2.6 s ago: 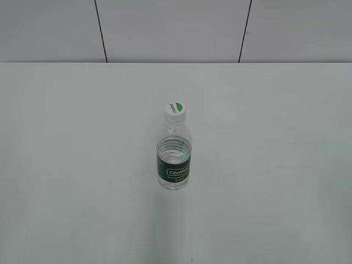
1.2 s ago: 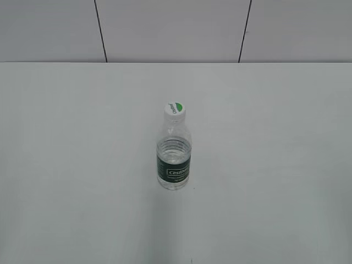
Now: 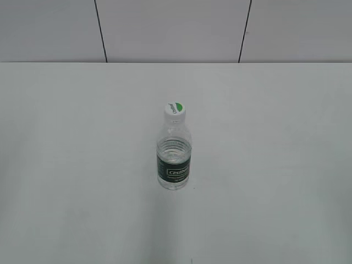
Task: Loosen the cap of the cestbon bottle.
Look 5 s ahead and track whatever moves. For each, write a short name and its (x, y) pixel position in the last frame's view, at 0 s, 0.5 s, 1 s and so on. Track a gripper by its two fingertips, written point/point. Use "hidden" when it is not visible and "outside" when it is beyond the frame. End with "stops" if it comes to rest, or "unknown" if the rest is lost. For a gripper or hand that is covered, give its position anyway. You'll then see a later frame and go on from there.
clear plastic water bottle with green label: (174, 150) (174, 150) (174, 150) (174, 150) (174, 150) (174, 150) (174, 150) (174, 150) (175, 150) (177, 151) (182, 153)
white and green bottle cap: (175, 111) (175, 111) (175, 111) (175, 111) (175, 111) (175, 111) (175, 111) (175, 111) (176, 111) (178, 112) (184, 115)
robot's left gripper: outside outside outside (64, 123)/(85, 146) (101, 130)/(122, 147) (120, 145)/(139, 162) (117, 145)/(135, 167) (134, 151)/(141, 176) (147, 154)/(151, 179) (173, 154)/(176, 179) (188, 149)/(192, 173)

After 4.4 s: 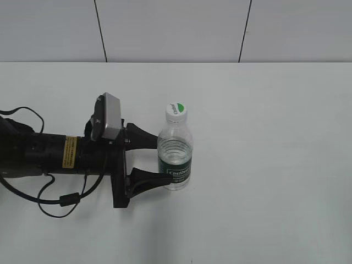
clear plastic water bottle with green label: (175, 150) (182, 153) stops
white and green bottle cap: (177, 111) (184, 114) stops
robot's left gripper: (168, 151)/(171, 176) (185, 151)/(189, 175) (192, 155)/(195, 174) stops
robot's right gripper: outside outside outside outside outside outside (282, 86)/(308, 87) (199, 91)/(224, 88) (169, 112)/(194, 107) (174, 119)/(196, 114) (173, 124)/(191, 120)

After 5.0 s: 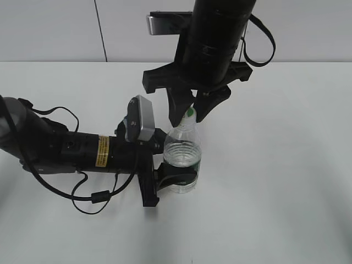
clear plastic water bottle with green label: (183, 153) (183, 153) (184, 152) (183, 151) (183, 150) (183, 150) (183, 150) (181, 145) (178, 136) stops
white and green bottle cap: (186, 115) (186, 115) (187, 113) (185, 99) (194, 73) (206, 59) (246, 73) (271, 108) (281, 147) (281, 162) (276, 165)
robot's left gripper: (192, 155)/(196, 173) (192, 155)/(196, 173) (192, 155)/(196, 173) (192, 153)/(196, 171) (192, 154)/(196, 171) (192, 154)/(196, 171) (192, 154)/(196, 171) (192, 154)/(196, 171) (190, 148)/(195, 164) (183, 131)/(191, 144) (183, 131)/(191, 144)
robot's right gripper: (173, 124)/(191, 120) (177, 127)/(188, 116) (194, 125)/(184, 110) (190, 108)/(179, 93) (190, 80)/(193, 64) (190, 66)/(209, 63) (225, 75)/(244, 70) (298, 128)/(315, 124) (276, 160)/(291, 158) (267, 165)/(282, 163) (259, 169)/(285, 166)

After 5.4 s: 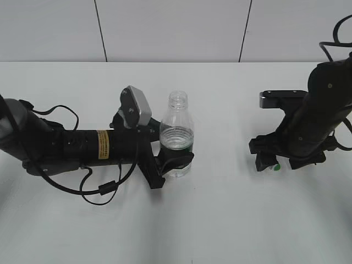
robot's left gripper: (185, 137)/(193, 154) (167, 143)/(172, 164) (141, 134)/(145, 152) (60, 109)/(80, 119) (5, 112)/(33, 118) outside/(25, 110) outside/(12, 123) outside outside outside outside
robot's right gripper: (258, 170)/(287, 167) (261, 150)/(291, 147) (267, 135)/(298, 131) (272, 114)/(305, 109) (303, 93)/(338, 82) (342, 78)/outside (350, 80)/outside outside outside outside outside

